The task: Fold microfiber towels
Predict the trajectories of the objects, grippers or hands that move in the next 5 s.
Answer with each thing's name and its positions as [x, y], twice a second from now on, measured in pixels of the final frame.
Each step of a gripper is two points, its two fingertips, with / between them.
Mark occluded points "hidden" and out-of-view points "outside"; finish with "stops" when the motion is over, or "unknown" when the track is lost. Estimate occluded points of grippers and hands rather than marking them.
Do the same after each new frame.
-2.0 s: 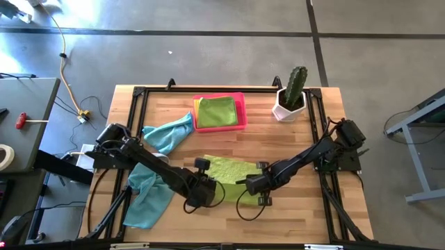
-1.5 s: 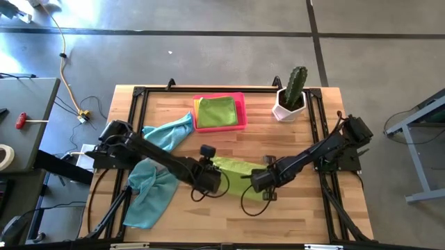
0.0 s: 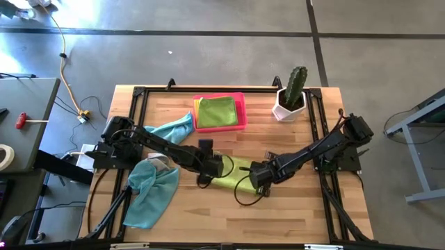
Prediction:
lime green microfiber towel: [233, 174] [232, 178] [231, 182] [231, 185] [231, 185] [231, 185] [233, 185] [237, 184] [246, 182] [248, 182] [239, 183]
robot's left gripper: [211, 158]/[211, 165] [205, 179]/[205, 184] [209, 195]/[209, 201] [203, 181]/[203, 187] [200, 185]/[201, 191] [199, 186]/[201, 191] [201, 186]/[202, 191] [206, 190]/[206, 196] [202, 200]/[202, 206] [201, 201]/[201, 208] [205, 196]/[204, 202]
robot's right gripper: [259, 179]/[261, 173] [257, 184]/[258, 178] [261, 177]/[264, 171] [262, 178]/[266, 173] [261, 180]/[266, 174] [254, 179]/[261, 174] [252, 181]/[256, 177] [258, 179]/[259, 179] [279, 167]/[279, 167] [258, 174]/[258, 174] [242, 183]/[242, 183]

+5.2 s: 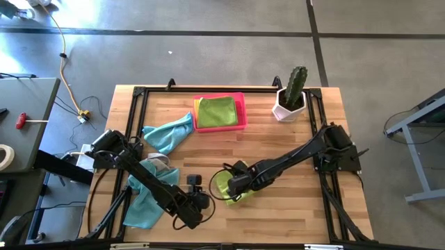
lime green microfiber towel: [234, 183] [230, 184] [226, 184] [221, 184] stops
robot's left gripper: [205, 194]/[205, 201] [206, 185]/[206, 191] [208, 181]/[208, 187] [207, 179]/[208, 185] [207, 179]/[207, 185] [206, 181]/[207, 186] [202, 183]/[203, 189] [201, 182]/[203, 187] [201, 178]/[205, 184] [200, 184]/[204, 191] [202, 187]/[203, 188]
robot's right gripper: [239, 184]/[240, 184] [232, 182]/[233, 182] [225, 184]/[226, 183] [219, 183]/[220, 182] [216, 186]/[216, 185] [213, 198]/[216, 191] [231, 197]/[231, 189] [233, 199]/[231, 191] [242, 197]/[240, 189] stops

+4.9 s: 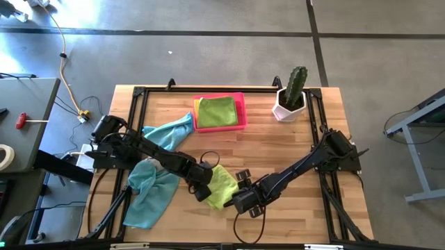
lime green microfiber towel: [220, 187] [220, 187] [220, 187] [219, 187] [219, 188] [220, 188] [219, 188] [216, 187] [212, 184] stops
robot's left gripper: [202, 186]/[203, 189] [202, 187]/[202, 187] [201, 185]/[201, 185] [202, 186]/[202, 187] [202, 184]/[204, 188] [199, 185]/[201, 190] [200, 187]/[200, 187] [197, 182]/[197, 182] [195, 178]/[195, 178] [196, 173]/[196, 173] [198, 175]/[198, 175]
robot's right gripper: [243, 197]/[240, 190] [243, 197]/[240, 189] [243, 197]/[240, 189] [243, 197]/[240, 189] [243, 197]/[240, 189] [244, 196]/[242, 188] [244, 196]/[242, 188] [245, 196]/[242, 188] [245, 196]/[242, 188] [231, 198]/[229, 190] [223, 198]/[221, 190]

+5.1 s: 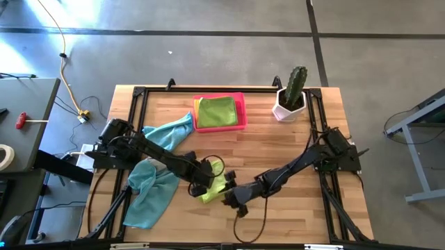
lime green microfiber towel: [211, 182] [217, 185] [219, 184] [221, 184] [223, 184] [223, 183] [223, 183] [233, 175] [231, 147] [227, 108] [220, 86]
robot's left gripper: [198, 175]/[198, 175] [201, 180]/[201, 180] [202, 184]/[202, 184] [202, 185]/[202, 185] [202, 178]/[203, 184] [208, 170]/[209, 178] [193, 171]/[195, 178] [187, 183]/[188, 189] [192, 199]/[194, 205] [195, 194]/[196, 201] [195, 186]/[196, 193]
robot's right gripper: [221, 201]/[219, 193] [215, 206]/[212, 197] [211, 205]/[208, 196] [215, 204]/[215, 203] [224, 199]/[224, 199] [226, 198]/[225, 198] [226, 198]/[226, 197] [229, 187]/[229, 187] [228, 146]/[228, 146] [224, 101]/[224, 101] [224, 80]/[224, 80]

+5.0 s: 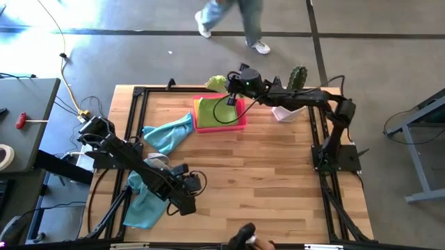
lime green microfiber towel: [220, 86] [218, 94] [215, 102] [215, 102] [219, 89] [222, 85] [217, 99] [215, 107] stops
teal microfiber towel: [151, 193] [151, 193] [151, 193] [151, 193] [151, 193] [151, 193] [151, 193] [151, 193] [151, 193] [151, 193] [161, 194]
robot's left gripper: [195, 186]/[196, 193] [195, 181]/[196, 188] [194, 181]/[195, 187] [194, 181]/[195, 187] [194, 180]/[195, 187] [194, 180]/[195, 187] [194, 180]/[195, 187] [194, 180]/[195, 187] [186, 175]/[187, 181] [161, 185]/[163, 191] [174, 192]/[176, 198]
robot's right gripper: [224, 80]/[224, 80] [218, 95]/[218, 95] [214, 112]/[214, 112] [213, 107]/[214, 107] [223, 72]/[223, 72] [217, 98]/[217, 98] [212, 116]/[212, 115] [211, 121]/[211, 116] [210, 130]/[210, 123] [227, 163]/[224, 155] [240, 184]/[238, 175]

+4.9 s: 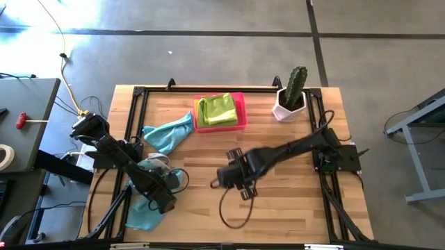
teal microfiber towel: [153, 194] [184, 194] [199, 193] [204, 192] [209, 191] [243, 179] [245, 178] [245, 178] [245, 177] stops
robot's left gripper: [166, 190]/[168, 195] [200, 190]/[201, 195] [230, 175]/[230, 182] [191, 185]/[191, 191] [195, 186]/[196, 192] [228, 169]/[229, 174] [224, 189]/[223, 195] [225, 205]/[223, 211] [224, 209]/[221, 217] [227, 205]/[224, 213] [231, 204]/[228, 212]
robot's right gripper: [237, 180]/[234, 171] [249, 183]/[249, 175] [255, 178]/[255, 170] [251, 170]/[253, 162] [232, 180]/[232, 172] [238, 186]/[239, 178] [245, 201]/[246, 193] [246, 216]/[246, 208] [244, 214]/[244, 208] [240, 210]/[240, 210] [236, 202]/[236, 202]

